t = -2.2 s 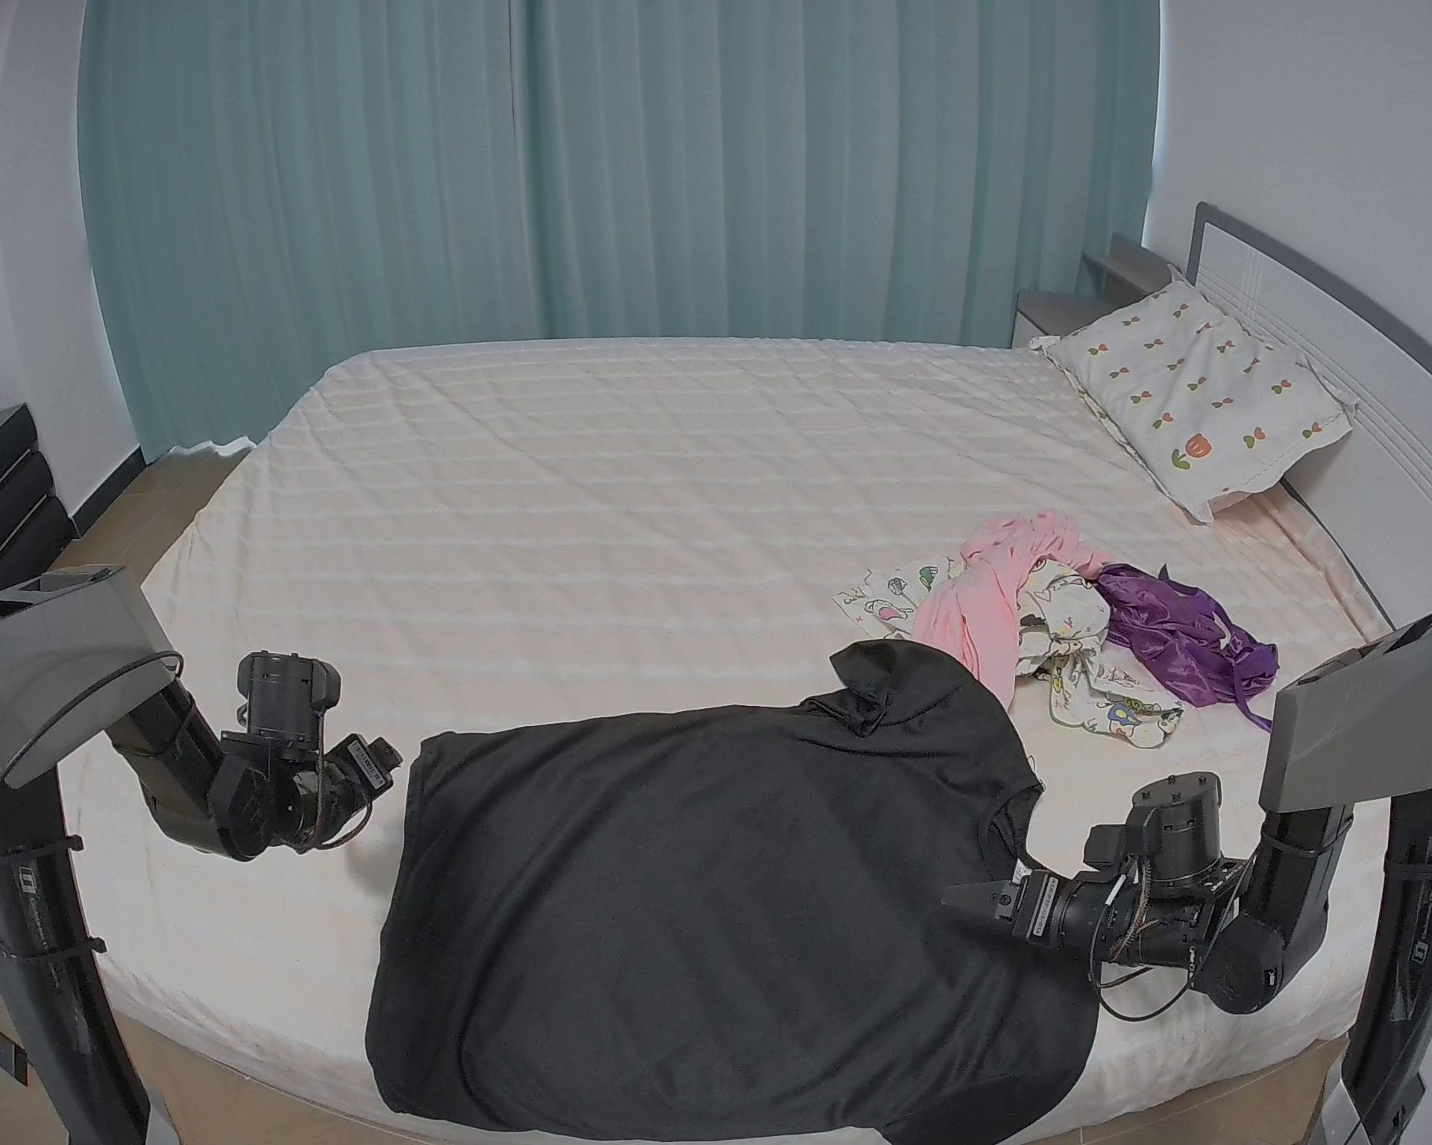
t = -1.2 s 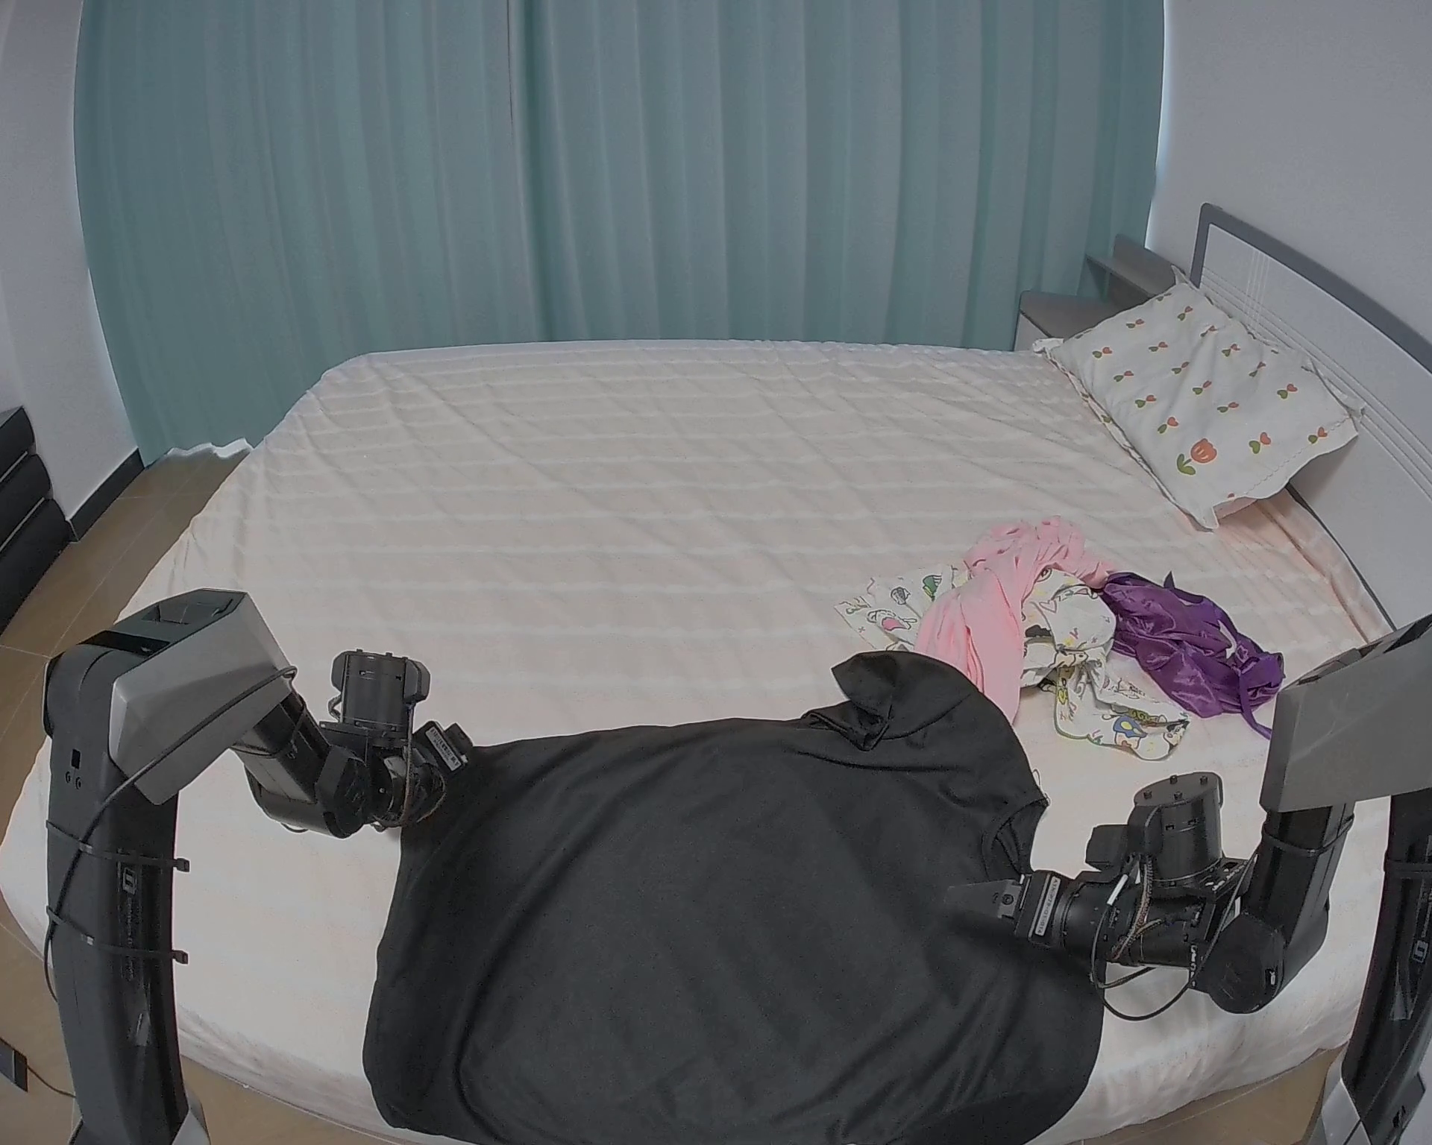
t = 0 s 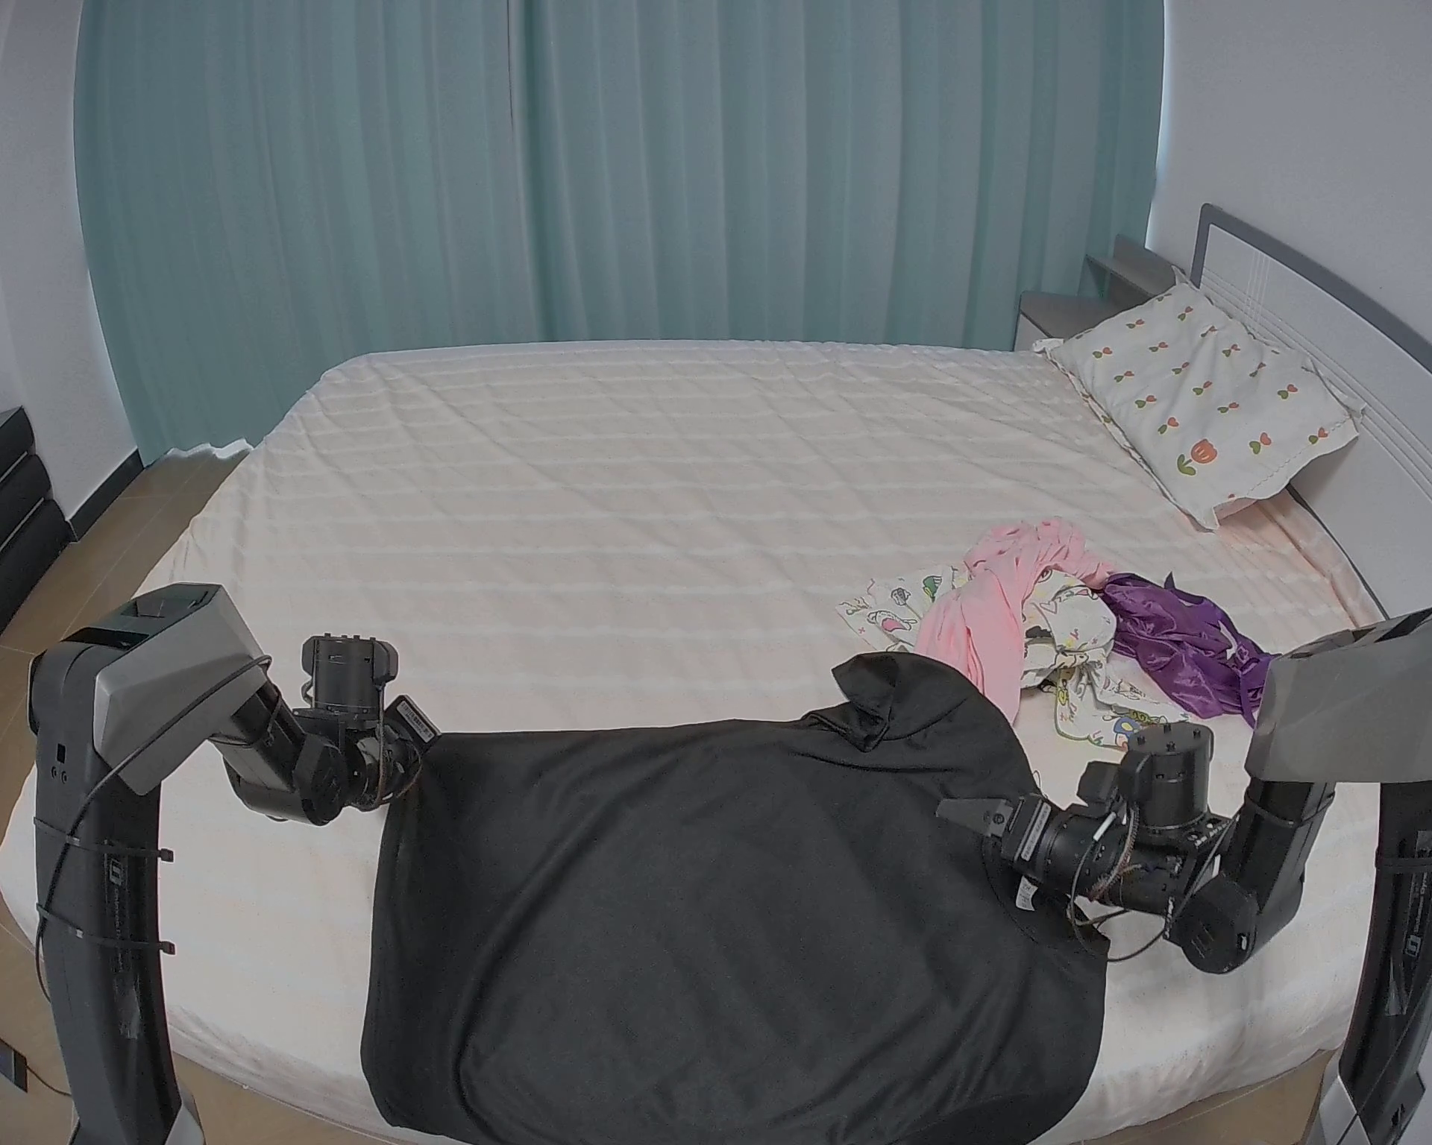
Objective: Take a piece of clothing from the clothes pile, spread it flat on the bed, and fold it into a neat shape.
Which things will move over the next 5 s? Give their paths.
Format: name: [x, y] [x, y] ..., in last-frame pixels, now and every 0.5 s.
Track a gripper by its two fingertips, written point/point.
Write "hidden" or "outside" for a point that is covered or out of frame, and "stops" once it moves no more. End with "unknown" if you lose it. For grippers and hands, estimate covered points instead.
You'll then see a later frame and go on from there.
pink garment: [1000, 599] [1000, 599] [1000, 599] [1000, 599] [1000, 599] [1000, 602] [1000, 615] [1000, 623] [1001, 617] [1056, 574] [1086, 568]
robot's left gripper: [405, 747]/[408, 744] [378, 727]/[381, 723] [377, 729]/[381, 725] [381, 742]/[384, 739] [385, 761]/[388, 758] [384, 766]/[388, 762] [383, 775]/[387, 772] stops
robot's right gripper: [945, 806]/[1007, 842] [898, 670]/[956, 723] [812, 693]/[876, 745] [780, 673]/[843, 724] [785, 633]/[846, 682] [789, 609]/[847, 659] [895, 599]/[950, 650] [960, 644]/[1020, 691] [957, 664]/[1003, 696] [1104, 541]/[1108, 546] [1152, 555]/[1174, 578]

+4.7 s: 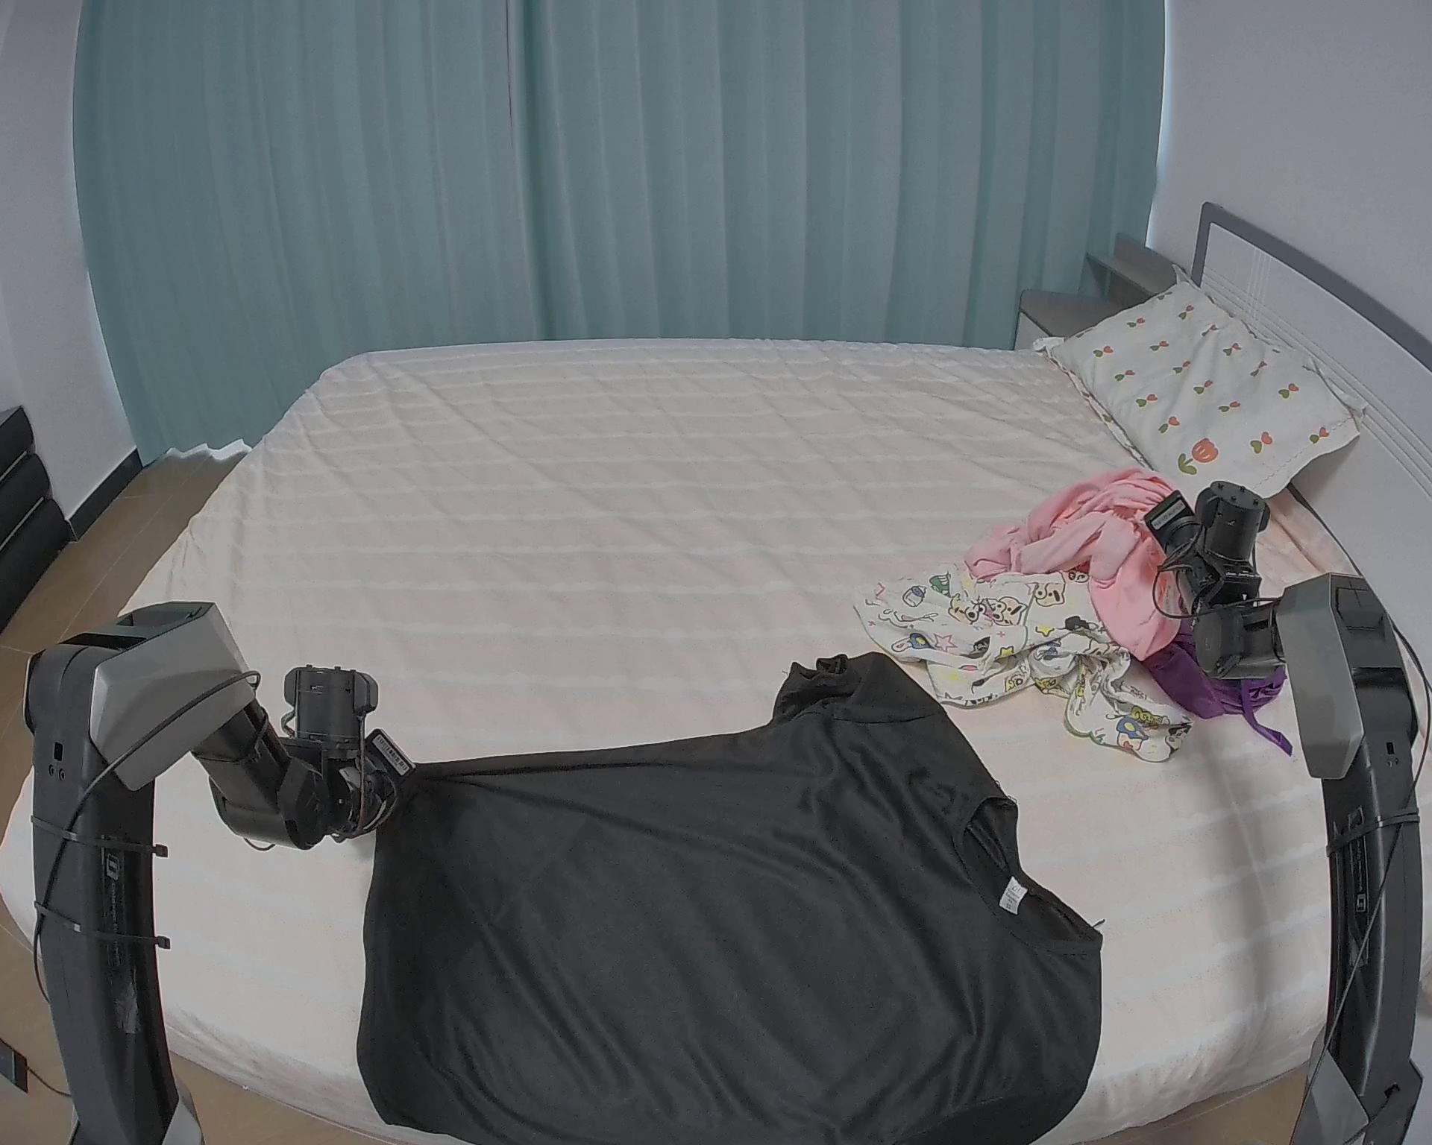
black T-shirt: [732, 928] [732, 928] [732, 928] [732, 928] [732, 928] [732, 928] [723, 915] [723, 879] [729, 897] [729, 897] [732, 878]
pink garment: [1092, 548] [1083, 581] [1083, 581] [1083, 581] [1086, 581] [1087, 581] [1087, 581] [1087, 581] [1087, 581] [1087, 581] [1082, 571]
robot's left gripper: [375, 781]/[378, 777] [373, 778]/[377, 775] [372, 769]/[375, 766] [371, 769]/[374, 765] [381, 778]/[384, 775] [382, 774]/[386, 771] [367, 724]/[370, 721] [374, 661]/[377, 658] [394, 695]/[410, 682] [370, 722]/[433, 668] [350, 806]/[422, 750]
robot's right gripper: [1167, 508]/[1170, 513] [1127, 571]/[1175, 618] [1107, 550]/[1157, 596] [962, 647]/[1020, 676] [892, 699]/[956, 716] [900, 704]/[940, 715] [954, 644]/[958, 646] [974, 602]/[978, 604] [962, 621]/[987, 636] [954, 635]/[1016, 673] [993, 695]/[1057, 736]

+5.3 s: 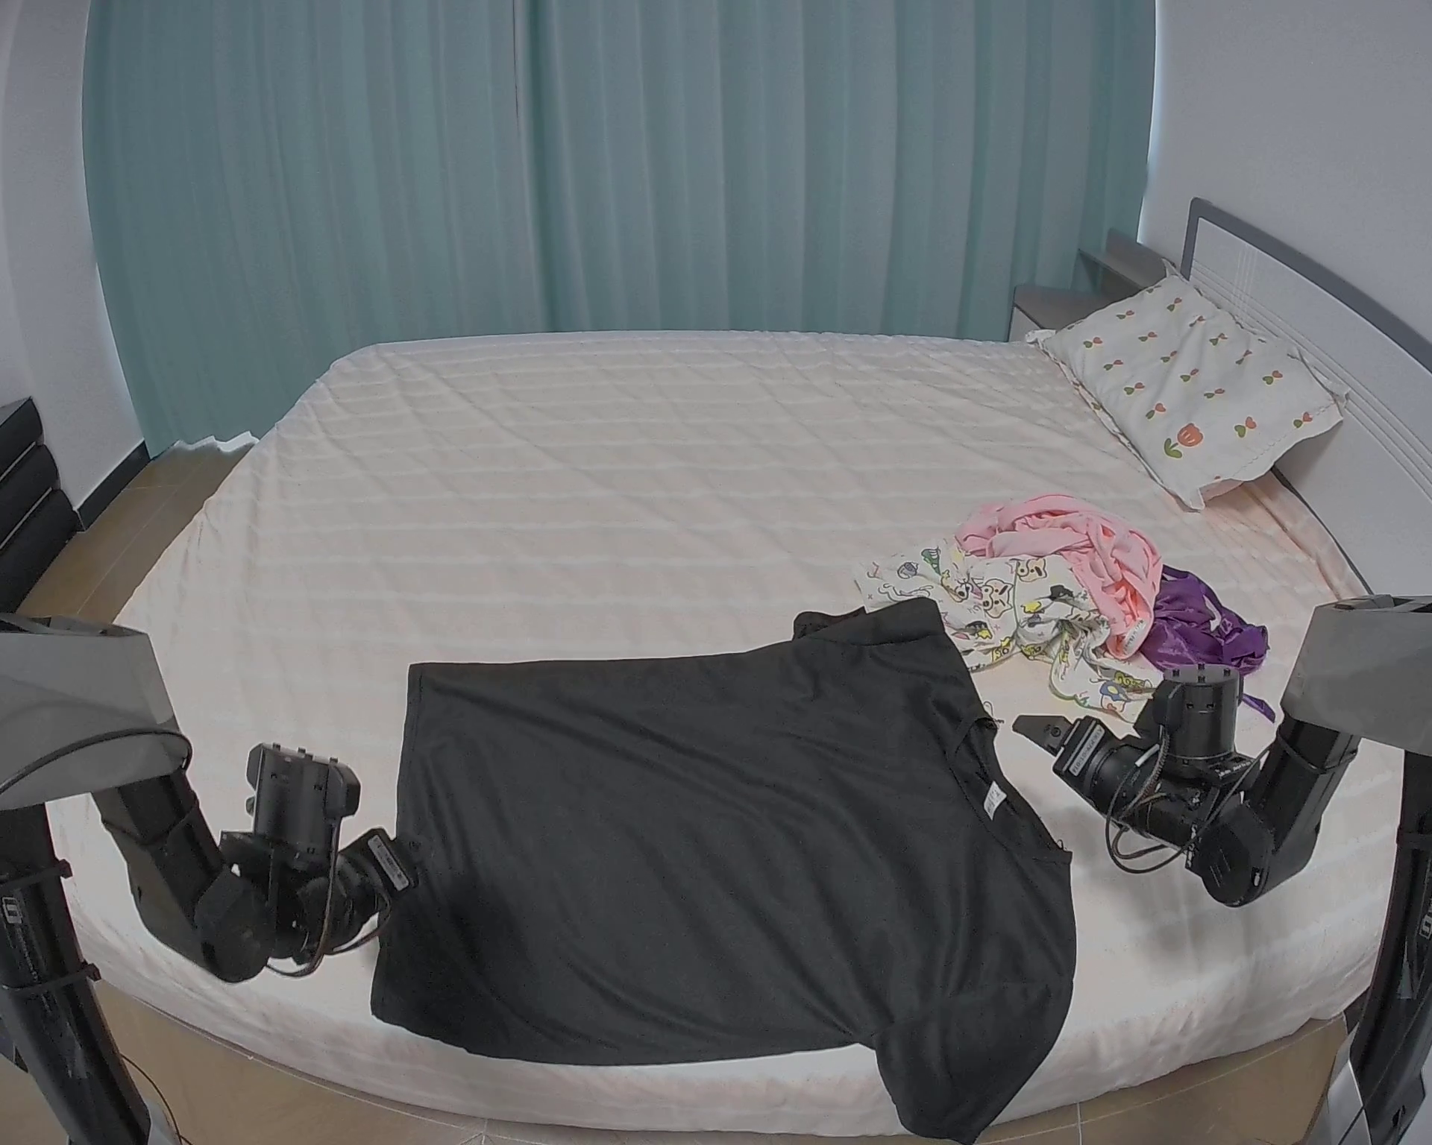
black T-shirt: [736, 850] [736, 792] [736, 787] [732, 787] [725, 787] [720, 770] stops
pink garment: [1074, 555] [1056, 523] stops
robot's left gripper: [346, 899]/[425, 846] [372, 969]/[449, 917] [386, 975]/[463, 927] [420, 937]/[431, 931] [399, 950]/[404, 947] [399, 947]/[405, 944] [408, 941]/[414, 938] [408, 941]/[414, 938] [406, 938]/[411, 935] [406, 938]/[411, 934] [394, 938]/[400, 934]
robot's right gripper: [1020, 720]/[1077, 773] [1034, 765]/[1085, 827] [1029, 764]/[1078, 828] [1029, 796]/[1087, 848] [999, 834]/[1064, 869] [1017, 776]/[1021, 779] [985, 719]/[1033, 744] [1006, 780]/[1064, 822] [944, 895]/[1015, 926] [914, 911]/[983, 935] [1009, 947]/[1013, 948]

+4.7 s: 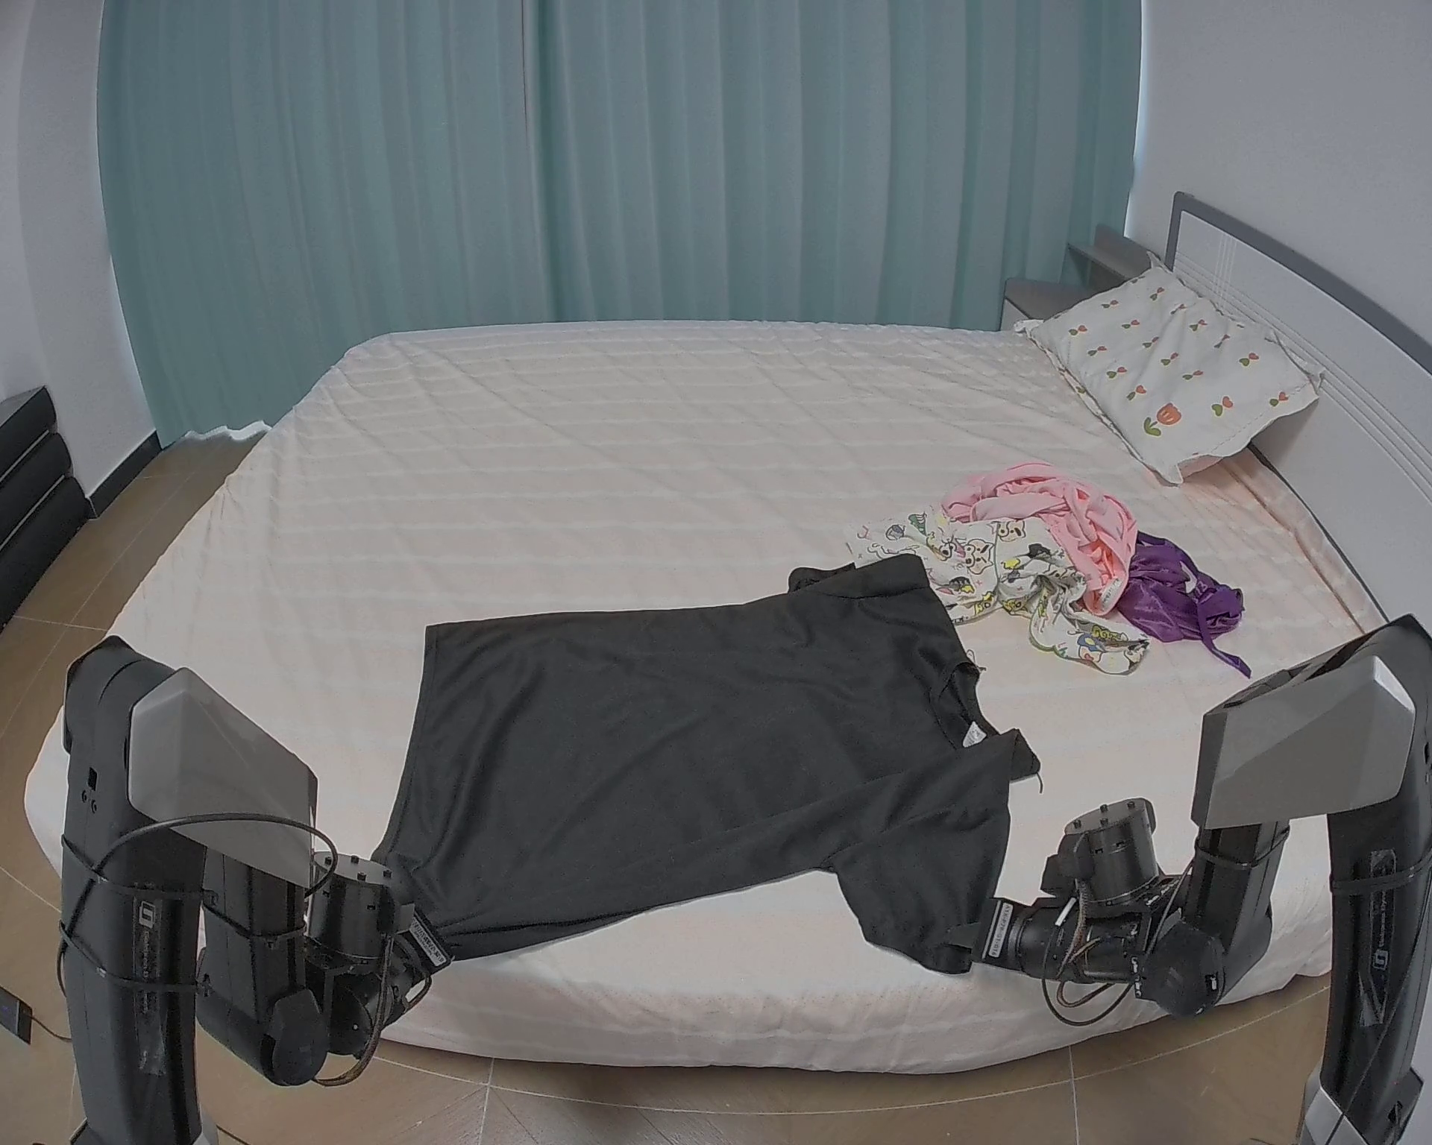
black T-shirt: [714, 758] [716, 776] [719, 795] [720, 810] [720, 818] [712, 783] [710, 775] [712, 768] [716, 761] [720, 755] [720, 749]
robot's left gripper: [404, 938]/[410, 934] [388, 937]/[394, 934] [373, 964]/[379, 962] [372, 967]/[378, 965] [372, 974]/[378, 971] [365, 931]/[371, 928] [382, 923]/[388, 919] [388, 896]/[393, 892] [371, 948]/[378, 945] [371, 867]/[376, 863] [389, 828]/[394, 823]
robot's right gripper: [953, 930]/[970, 935] [1039, 955]/[1043, 956] [1076, 1004]/[1080, 1004] [1080, 998]/[1085, 998] [1067, 1004]/[1071, 1004] [1023, 823]/[1028, 824] [1017, 741]/[1022, 743] [1022, 743]/[1026, 744] [1024, 742]/[1028, 744] [1023, 700]/[1027, 702] [1002, 663]/[1005, 665]

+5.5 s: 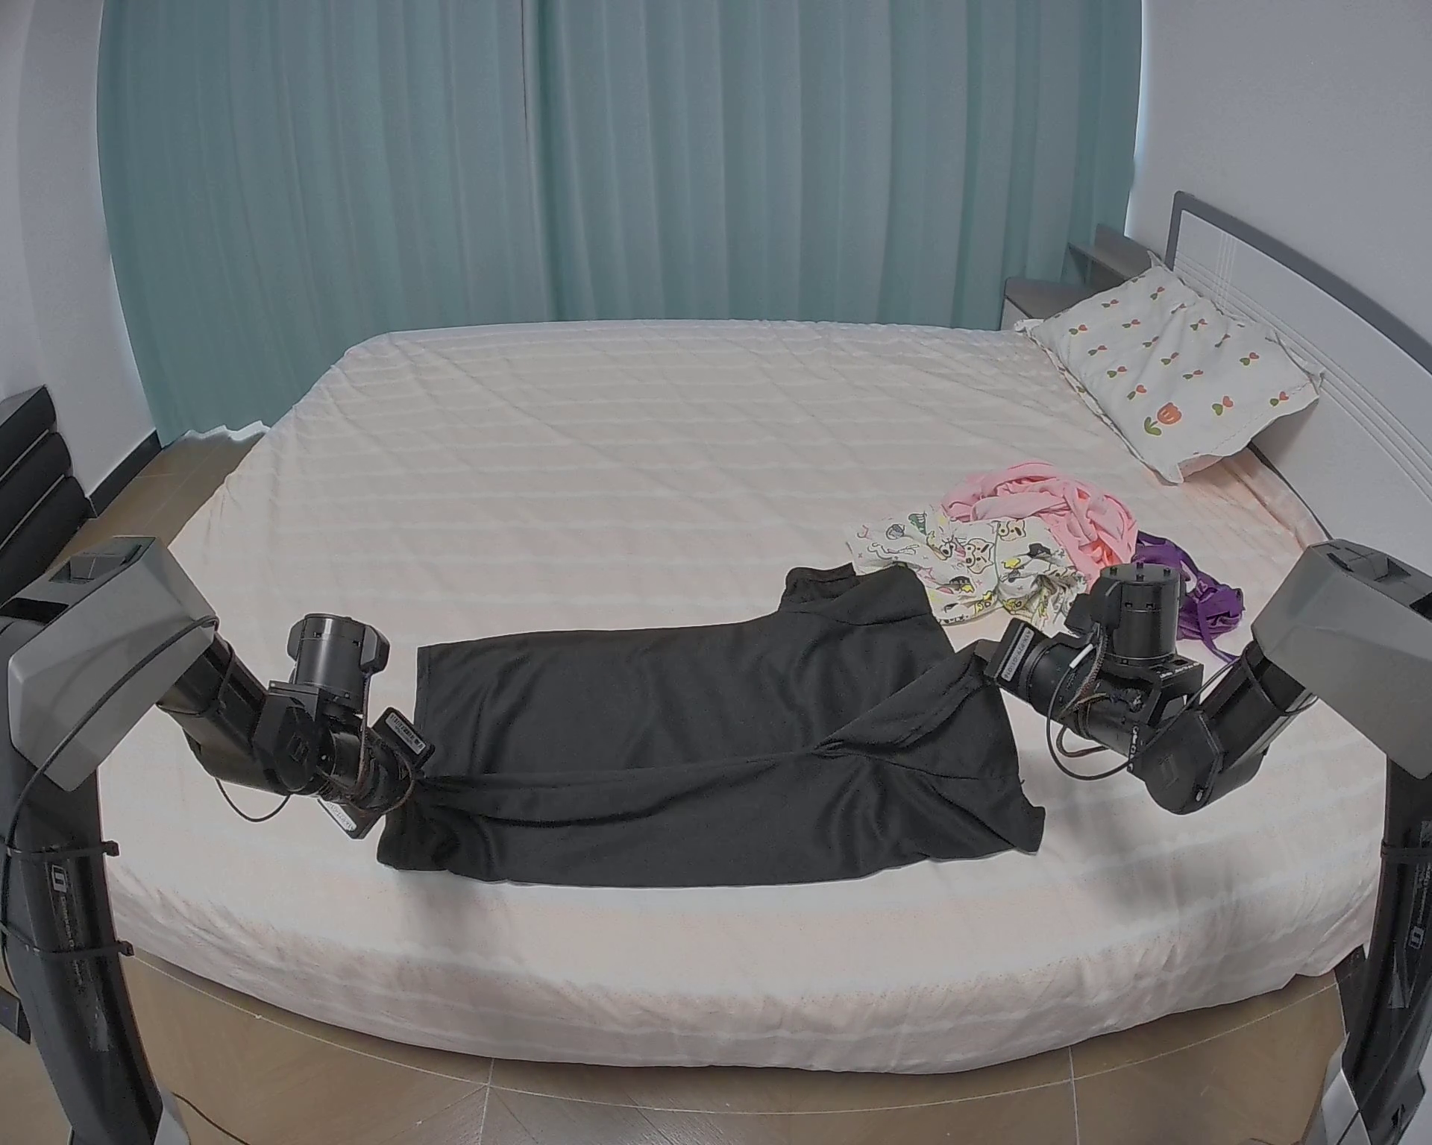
robot's left gripper: [401, 792]/[416, 774] [377, 819]/[435, 745] [366, 842]/[427, 767] [366, 819]/[427, 744] [384, 804]/[449, 738] [420, 770]/[423, 766] [414, 767]/[418, 763] [398, 761]/[401, 757] [380, 764]/[383, 760] [389, 741]/[392, 737] [399, 753]/[411, 738]
robot's right gripper: [982, 647]/[986, 649] [986, 711]/[990, 713] [991, 809]/[1019, 822] [977, 765]/[1045, 799] [956, 747]/[1021, 781] [952, 746]/[1017, 779] [983, 761]/[987, 763] [986, 713]/[990, 714] [991, 695]/[994, 696] stops

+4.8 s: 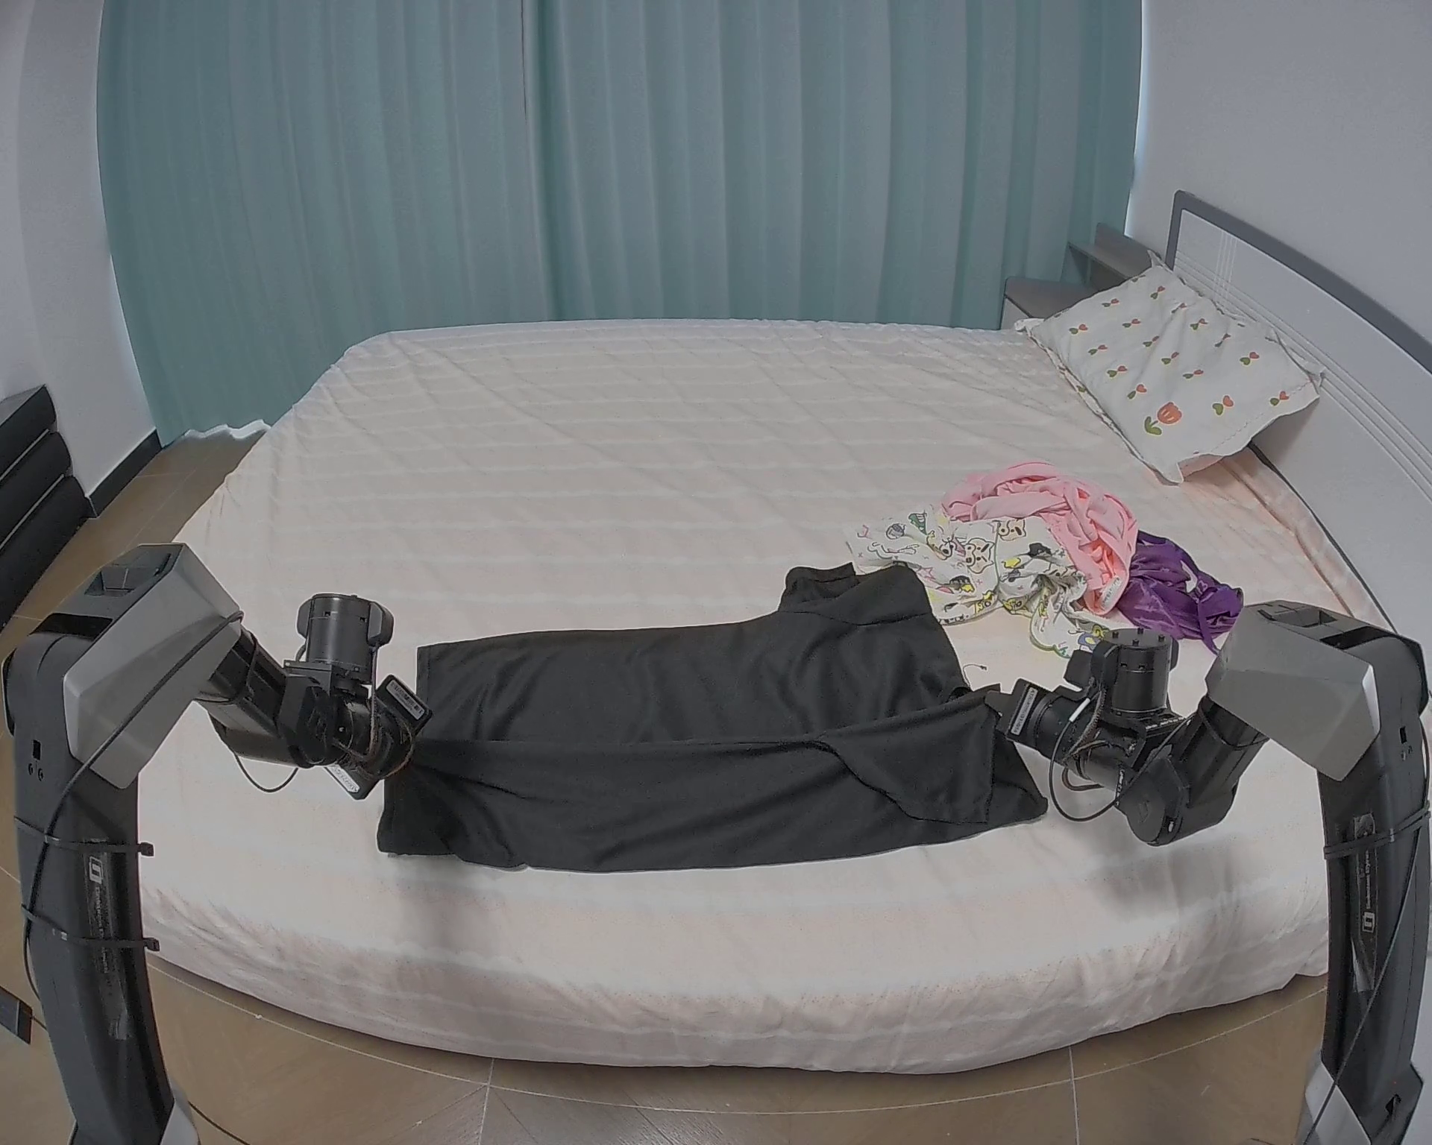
robot's left gripper: [400, 745]/[403, 741] [383, 778]/[440, 711] [369, 810]/[428, 737] [343, 843]/[404, 764] stops
robot's right gripper: [993, 695]/[996, 696] [966, 674]/[1026, 702] [945, 692]/[1000, 748] [879, 763]/[941, 821] [871, 762]/[932, 820] [854, 752]/[919, 810] [865, 755]/[929, 818] [909, 777]/[913, 781] [922, 774]/[926, 777] [946, 744]/[950, 747] [935, 733]/[966, 746]

